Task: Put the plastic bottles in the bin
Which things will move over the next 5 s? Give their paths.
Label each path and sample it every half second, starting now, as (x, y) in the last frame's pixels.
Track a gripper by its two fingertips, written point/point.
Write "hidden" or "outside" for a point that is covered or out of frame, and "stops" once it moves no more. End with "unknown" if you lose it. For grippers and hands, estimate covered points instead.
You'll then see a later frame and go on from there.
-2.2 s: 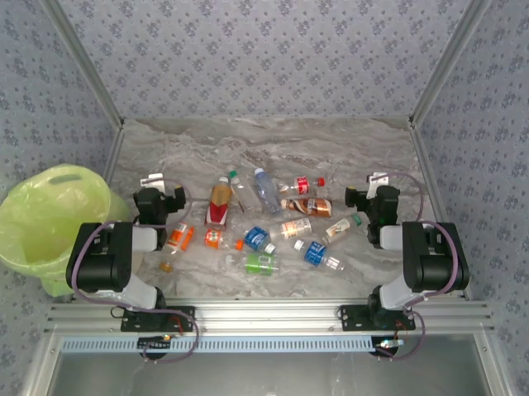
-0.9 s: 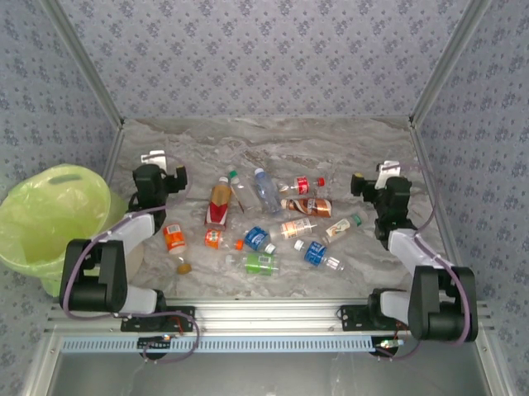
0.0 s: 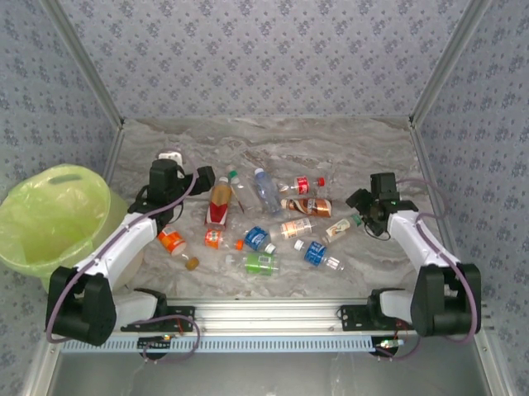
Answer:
clear bottle with white label and green neck: (341, 229) (341, 229) (332, 208) (323, 188) (306, 176) (294, 170) (284, 172) (218, 170) (85, 154) hidden hidden
robot's left gripper: (181, 176)/(208, 170) (202, 188)/(227, 183) (209, 187)/(236, 187) (263, 172)/(281, 183) (295, 174)/(308, 189) (297, 174)/(305, 182) (283, 169)/(295, 177) (206, 145)/(224, 152) (76, 154)/(102, 148) (48, 204)/(67, 190) (66, 209)/(88, 189)
robot's right gripper: (354, 203)/(371, 222) (353, 216)/(362, 228) (363, 200)/(370, 208) (342, 151)/(352, 157) (300, 142)/(310, 146) (294, 141)/(304, 145) (300, 141)/(328, 149) (322, 146)/(349, 159) (324, 152)/(351, 166) (321, 150)/(349, 163) (326, 152)/(354, 166)

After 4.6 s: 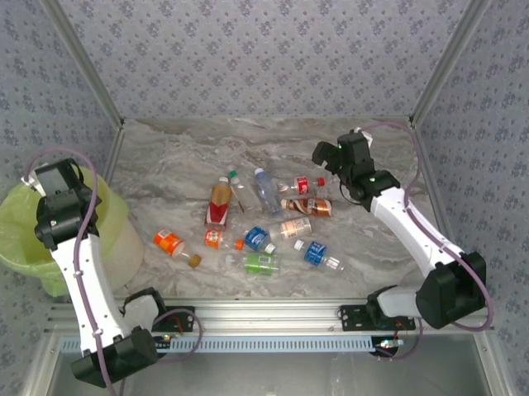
water bottle with blue label: (320, 256) (320, 256) (320, 256) (320, 256) (317, 257) (313, 259) (311, 261) (312, 261) (317, 257) (304, 215) (284, 162)
robot's left gripper: (58, 208)/(76, 194) (67, 208)/(91, 187) (86, 175)/(113, 155) (158, 154)/(181, 153) (167, 154)/(190, 152) (163, 159)/(187, 153) (163, 162)/(188, 155) (160, 166)/(186, 158) (159, 168)/(185, 160) (179, 163)/(202, 159) (224, 164)/(241, 169)
robot's right gripper: (322, 150)/(350, 163) (327, 154)/(355, 168) (335, 170)/(364, 183) (346, 200)/(370, 221) (336, 228)/(339, 260) (326, 240)/(328, 273) (307, 215)/(337, 228) (297, 259)/(323, 249) (304, 258)/(321, 250) (295, 215)/(315, 210) (271, 152)/(288, 153)

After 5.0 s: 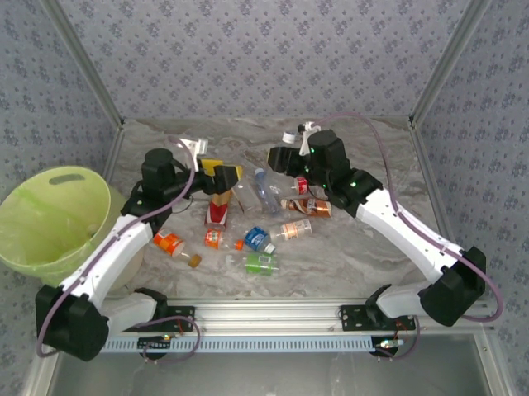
water bottle with blue label: (284, 162) (265, 151) (255, 147) (231, 153) (168, 165) (89, 177) hidden hidden hidden hidden (97, 229)
robot's left gripper: (223, 164)/(240, 169) (258, 159)/(266, 172) (261, 161)/(266, 169) (234, 167)/(246, 170) (162, 158)/(182, 158) (81, 180)/(107, 175) (75, 210)/(99, 202) (74, 214)/(102, 201) (91, 200)/(125, 184) (181, 170)/(210, 167) (199, 160)/(227, 159)
robot's right gripper: (272, 153)/(289, 154) (254, 137)/(267, 137) (249, 139)/(262, 139) (272, 132)/(297, 140) (294, 145)/(321, 156) (294, 146)/(320, 157) (289, 150)/(315, 161) (288, 153)/(315, 163) (292, 158)/(320, 167) (309, 186)/(337, 194) (309, 207)/(334, 195)

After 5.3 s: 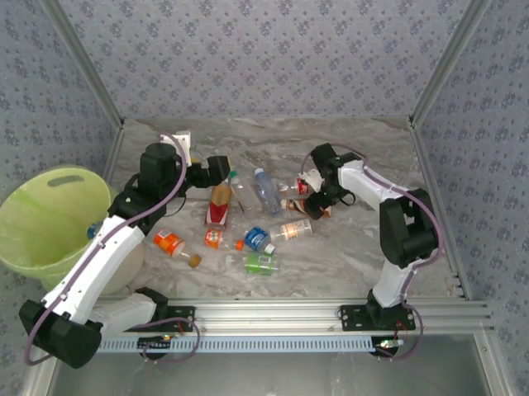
brown coffee bottle: (308, 206) (307, 207) (307, 208) (304, 199) (280, 181) (269, 173) (267, 172) (263, 172) (255, 174) (227, 164) (170, 149)
robot's left gripper: (197, 161)/(225, 159) (195, 161)/(223, 160) (196, 163)/(224, 162) (200, 162)/(228, 159) (233, 155)/(253, 152) (251, 148)/(266, 144) (256, 148)/(263, 146) (258, 149)/(264, 148) (244, 148)/(251, 148) (214, 136)/(223, 137) (148, 118)/(161, 119)
robot's right gripper: (314, 213)/(332, 199) (319, 220)/(328, 205) (322, 223)/(328, 210) (324, 217)/(330, 202) (293, 201)/(302, 187) (271, 194)/(280, 180) (268, 192)/(278, 179) (269, 198)/(286, 174) (294, 181)/(320, 162) (316, 155)/(346, 150) (311, 154)/(339, 153)

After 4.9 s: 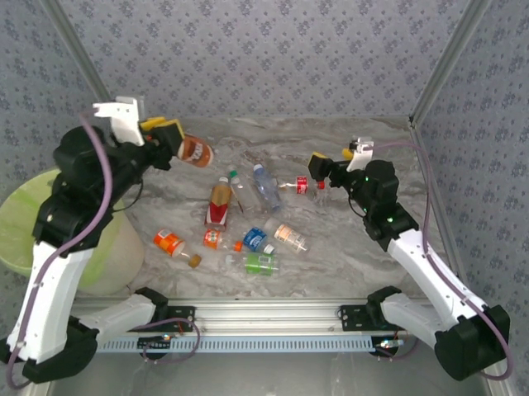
brown coffee bottle: (188, 148) (97, 153) hidden hidden hidden hidden hidden hidden hidden hidden hidden
robot's left gripper: (166, 121)/(177, 122) (66, 125)/(83, 122) (29, 167)/(46, 159) (34, 197)/(46, 189) (52, 207)/(67, 195) (46, 190)/(80, 164) (129, 152)/(165, 145) (172, 169)/(206, 162) (168, 225)/(195, 206) (159, 254)/(183, 234) (163, 254)/(180, 237)
robot's right gripper: (314, 153)/(343, 152) (307, 153)/(335, 151) (301, 157)/(330, 155) (302, 155)/(331, 154) (304, 154)/(334, 154) (305, 154)/(335, 155) (306, 155)/(336, 155) (311, 159)/(341, 161) (312, 161)/(343, 163) (311, 163)/(342, 165) (311, 165)/(342, 167)

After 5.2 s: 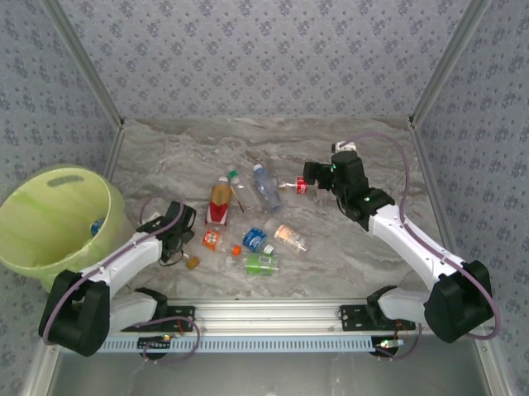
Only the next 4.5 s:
water bottle with blue label: (98, 227) (98, 227) hidden hidden hidden hidden hidden hidden hidden (110, 222)
orange-label bottle with gold cap: (178, 247) (181, 241) (177, 221) (170, 191) (162, 161) hidden (96, 223) (101, 221) (110, 219) (119, 216)
bin with green liner: (68, 229) (68, 229) (68, 229) (68, 229) (68, 229) (68, 229) (68, 229) (72, 228) (79, 225) (86, 223)
robot's left gripper: (166, 249)/(181, 234) (175, 243)/(188, 232) (177, 210)/(191, 202) (182, 171)/(198, 165) (149, 152)/(170, 149) (66, 169)/(92, 160) (54, 208)/(73, 194) (82, 203)/(97, 186) (89, 200)/(109, 174) (82, 192)/(104, 163)
robot's right gripper: (311, 165)/(342, 168) (311, 164)/(342, 167) (299, 161)/(329, 160) (293, 157)/(324, 157) (281, 160)/(310, 159) (278, 157)/(306, 155) (277, 159)/(306, 158) (277, 161)/(306, 160) (279, 167)/(309, 165) (289, 210)/(318, 204)

